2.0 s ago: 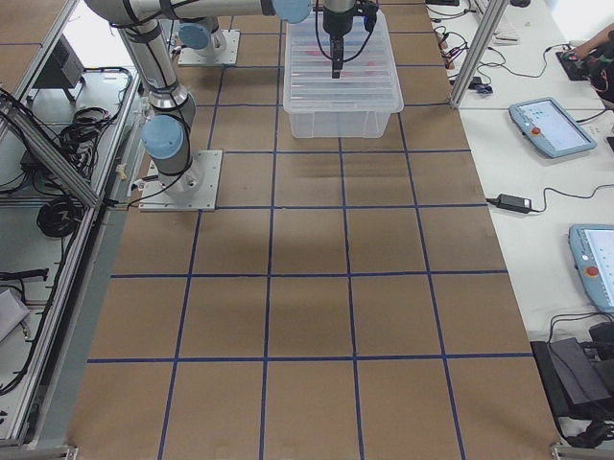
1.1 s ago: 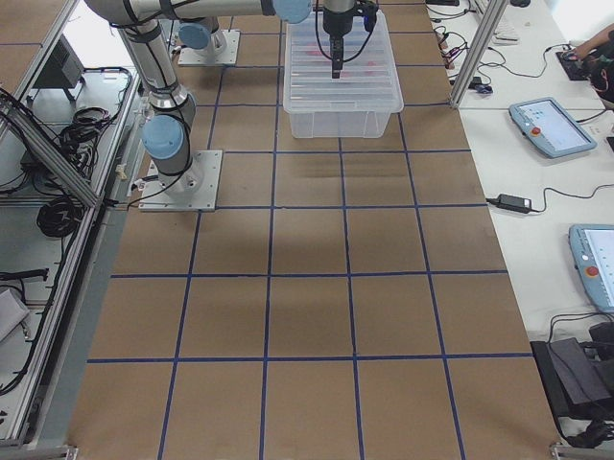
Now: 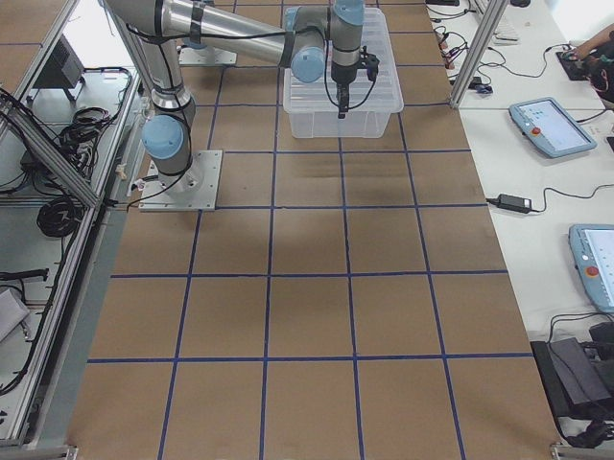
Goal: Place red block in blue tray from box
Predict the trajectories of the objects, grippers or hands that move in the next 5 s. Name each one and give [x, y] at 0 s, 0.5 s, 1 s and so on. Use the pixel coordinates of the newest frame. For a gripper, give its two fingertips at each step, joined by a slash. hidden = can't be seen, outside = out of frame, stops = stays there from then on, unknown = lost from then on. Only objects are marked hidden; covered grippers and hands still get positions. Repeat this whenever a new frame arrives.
clear plastic box lid: [341, 57] [341, 61] [341, 65] [342, 71] [343, 80] [343, 85] [342, 89] stops
robot's left gripper: outside outside outside outside outside outside outside [336, 3]/[333, 15] [332, 24]/[328, 35] [326, 35]/[323, 46] [324, 42]/[322, 53]
robot's right gripper: [340, 99]/[341, 118] [343, 108]/[345, 125] [344, 116]/[346, 131] [346, 126]/[348, 141] [348, 136]/[348, 152] [347, 142]/[346, 159] [346, 148]/[346, 165] [352, 140]/[352, 157] [354, 90]/[357, 108] [343, 74]/[346, 94] [342, 70]/[344, 90]

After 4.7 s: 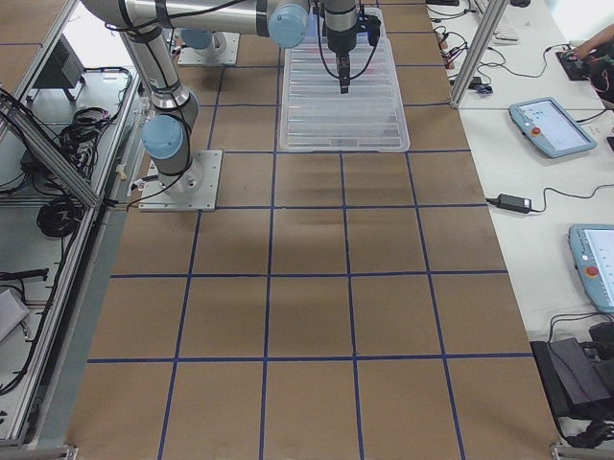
robot's left gripper: [324, 38]/[322, 49] [323, 45]/[322, 56] [327, 51]/[325, 62] [327, 56]/[326, 63] [331, 51]/[330, 55] [339, 18]/[339, 22] outside outside [327, 15]/[328, 18] [326, 17]/[327, 23] outside/[330, 6]
robot's right gripper: [343, 73]/[345, 92] [341, 69]/[342, 89] [340, 70]/[342, 90] [340, 70]/[342, 90] [340, 70]/[342, 90] [340, 71]/[342, 91] [344, 88]/[346, 109] [337, 139]/[344, 162] [330, 161]/[336, 183] [332, 157]/[336, 180] [335, 143]/[336, 165]

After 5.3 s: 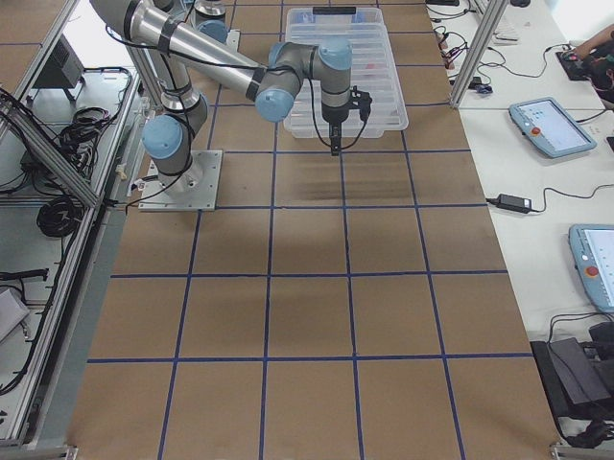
clear plastic box lid: [342, 74] [342, 65] [341, 57] stops
robot's right gripper: [335, 132]/[336, 154] [334, 116]/[335, 136] [334, 110]/[336, 130] [339, 95]/[341, 115] [330, 65]/[332, 84] stops

